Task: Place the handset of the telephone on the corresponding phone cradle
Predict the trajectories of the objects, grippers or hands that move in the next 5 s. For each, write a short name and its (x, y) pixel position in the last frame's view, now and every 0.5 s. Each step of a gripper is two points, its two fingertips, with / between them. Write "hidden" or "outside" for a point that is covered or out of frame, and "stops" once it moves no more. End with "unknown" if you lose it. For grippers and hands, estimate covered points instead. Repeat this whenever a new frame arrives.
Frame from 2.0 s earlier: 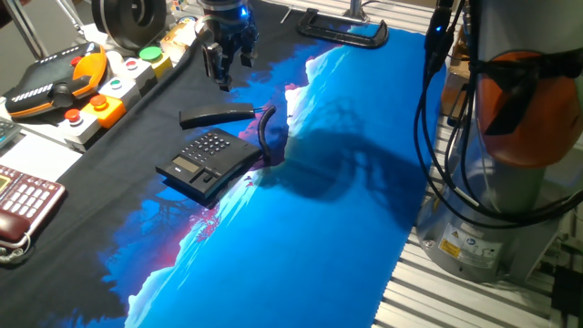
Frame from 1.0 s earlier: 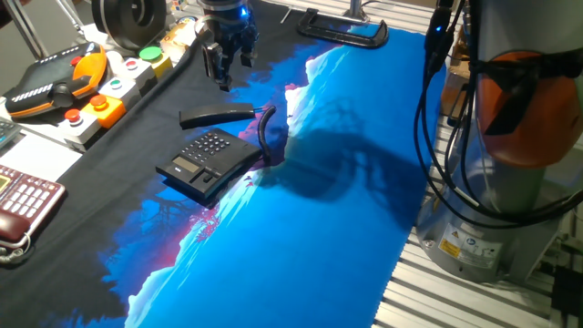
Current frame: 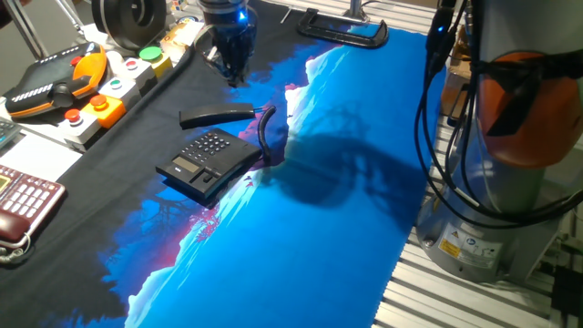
gripper: (235, 84)/(241, 79) (237, 81)/(237, 81) (235, 84)/(235, 84) (233, 87)/(233, 87) (233, 87)/(233, 87) (234, 87)/(234, 87) (238, 87)/(238, 87) (240, 88)/(240, 88) (239, 89)/(239, 89) (237, 92)/(237, 92) (236, 94)/(236, 94)

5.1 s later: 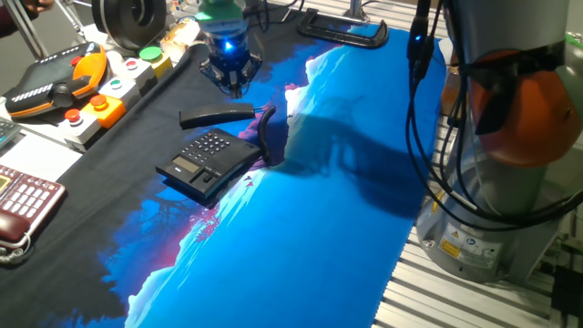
gripper: (236, 94)/(236, 94) (234, 99)/(234, 99) (233, 101)/(233, 101) (235, 107)/(235, 107) (237, 109)/(237, 109) (233, 109)/(233, 109) stops

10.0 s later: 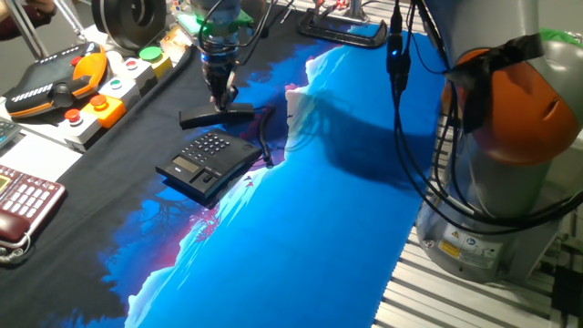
gripper: (221, 108)/(221, 108) (221, 108)/(221, 108) (219, 108)/(219, 108) (216, 105)/(216, 105) (214, 102)/(219, 108) (211, 94)/(221, 111) (212, 91)/(220, 112) (212, 95)/(219, 115) (215, 97)/(217, 115) (216, 99)/(218, 116) (217, 102)/(219, 118)

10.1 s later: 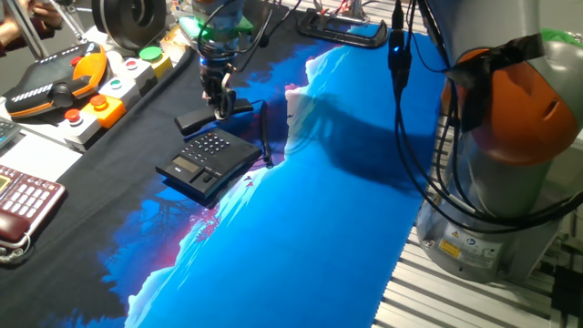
black telephone handset: (213, 115) (209, 112) (206, 123) (207, 134) (209, 139) (211, 142) (212, 143) (212, 144) (213, 145) (215, 149) (217, 152)
gripper: (213, 106)/(220, 117) (208, 103)/(217, 113) (206, 111)/(217, 120) (210, 123)/(223, 132) (212, 128)/(226, 135) (213, 131)/(228, 138) (214, 133)/(229, 141) (214, 133)/(229, 142) (214, 133)/(229, 142) (215, 136)/(230, 144) (217, 141)/(232, 148)

